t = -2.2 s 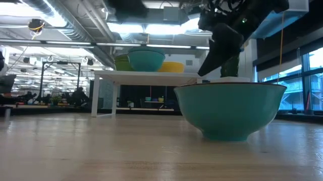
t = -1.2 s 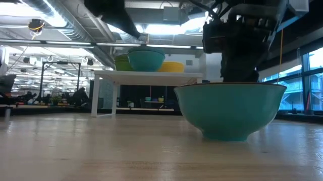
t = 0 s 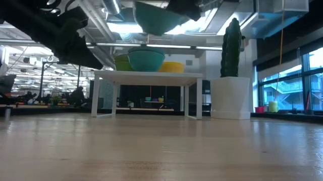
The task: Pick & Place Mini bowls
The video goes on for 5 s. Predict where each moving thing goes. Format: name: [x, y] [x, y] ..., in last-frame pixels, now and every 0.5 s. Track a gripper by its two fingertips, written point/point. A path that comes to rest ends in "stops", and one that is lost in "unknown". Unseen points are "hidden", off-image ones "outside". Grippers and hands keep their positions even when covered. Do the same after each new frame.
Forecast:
teal bowl with dark rim: [160, 18] [150, 35] [147, 51] [146, 55] stops
robot's left gripper: [102, 68]/[102, 67] [101, 69]/[101, 69] [101, 69]/[101, 69] [100, 71]/[100, 70] [96, 63]/[96, 63] [91, 45]/[91, 45] [132, 21]/[132, 21] [113, 8]/[113, 8] [104, 9]/[104, 9] [105, 22]/[105, 22] [96, 19]/[96, 19]
robot's right gripper: [165, 20]/[166, 20] [160, 33]/[160, 34] [155, 48]/[155, 48] [154, 46]/[157, 50] [162, 16]/[166, 21] outside outside outside outside outside [267, 8]/[267, 8]

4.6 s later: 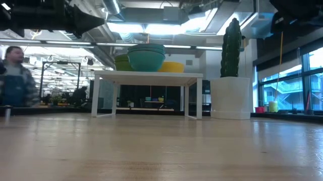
robot's left gripper: [104, 22]/[104, 22] [95, 25]/[95, 25] [93, 29]/[93, 29] [92, 30]/[92, 30] [91, 31]/[91, 31] [91, 36]/[91, 36] [91, 45]/[91, 45] [91, 51]/[91, 51] stops
robot's right gripper: [268, 1]/[268, 1] [265, 13]/[265, 13] [261, 22]/[261, 22] [266, 24]/[266, 25] [265, 28]/[264, 28] [261, 32]/[260, 32] [256, 47]/[255, 47] stops

